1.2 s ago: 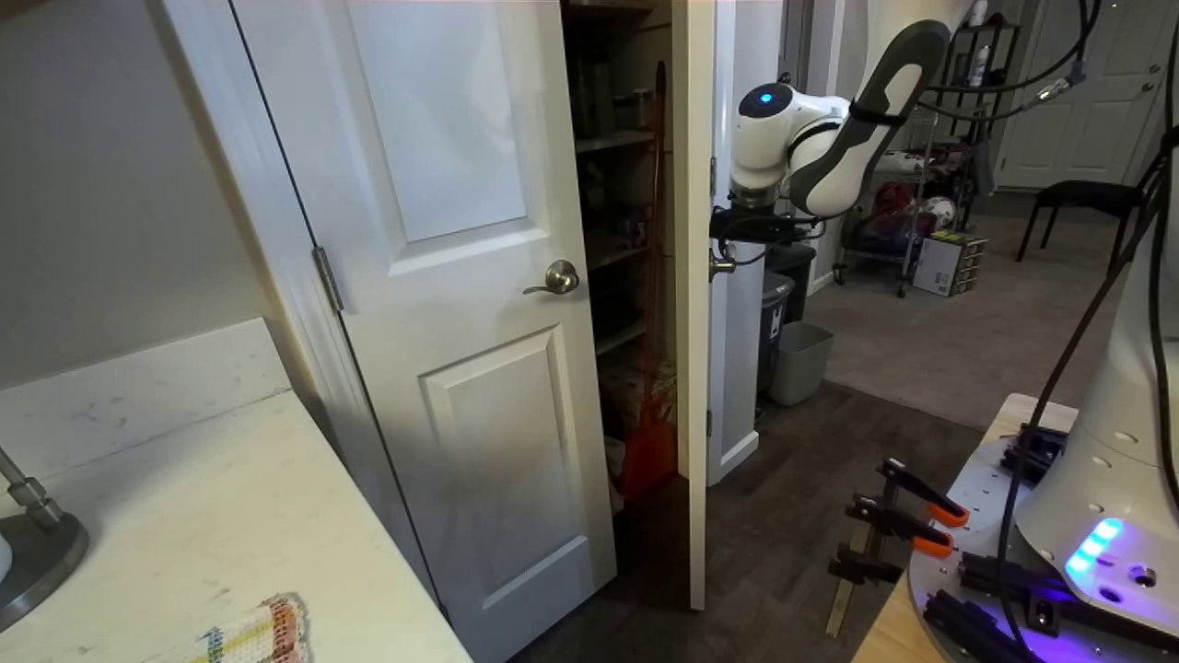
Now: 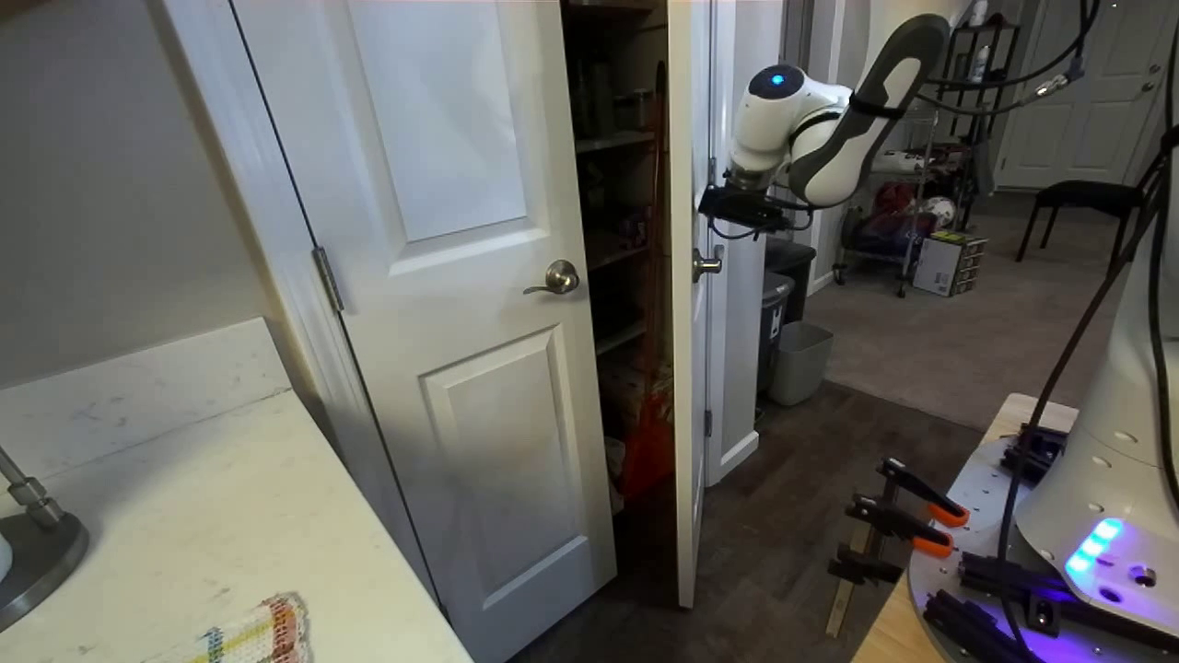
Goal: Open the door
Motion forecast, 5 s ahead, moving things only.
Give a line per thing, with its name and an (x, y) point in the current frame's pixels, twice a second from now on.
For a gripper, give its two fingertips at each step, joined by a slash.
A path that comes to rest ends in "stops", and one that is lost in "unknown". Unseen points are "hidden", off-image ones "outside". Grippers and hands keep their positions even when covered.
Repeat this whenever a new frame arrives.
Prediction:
white panel door: (689, 276) (685, 275) (681, 273) (680, 273) (680, 273) (680, 273) (679, 273) (681, 273) (686, 274) (707, 276) (730, 276)
gripper: (754, 238)/(713, 226) (745, 207)/(707, 190) (774, 232)/(735, 218) (786, 274)/(741, 268) (756, 317)/(705, 316) (693, 305)/(641, 300) (664, 257)/(615, 247) (684, 214)/(636, 206) (709, 224)/(662, 220) (747, 209)/(698, 209) (786, 194)/(737, 196)

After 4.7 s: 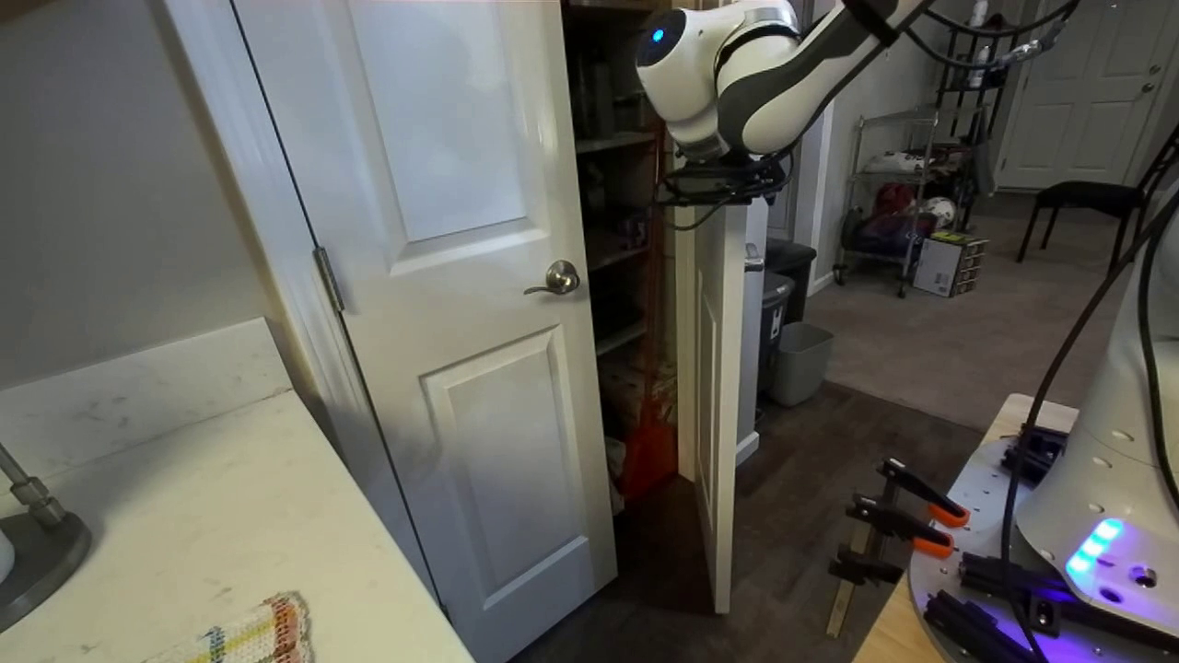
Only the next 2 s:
white panel door: (722, 276) (738, 276) (751, 276) (778, 273) (803, 267)
gripper: (769, 199)/(720, 200) (796, 198)/(746, 201) (821, 202)/(771, 208) (875, 157)/(826, 166) (964, 102)/(915, 110)

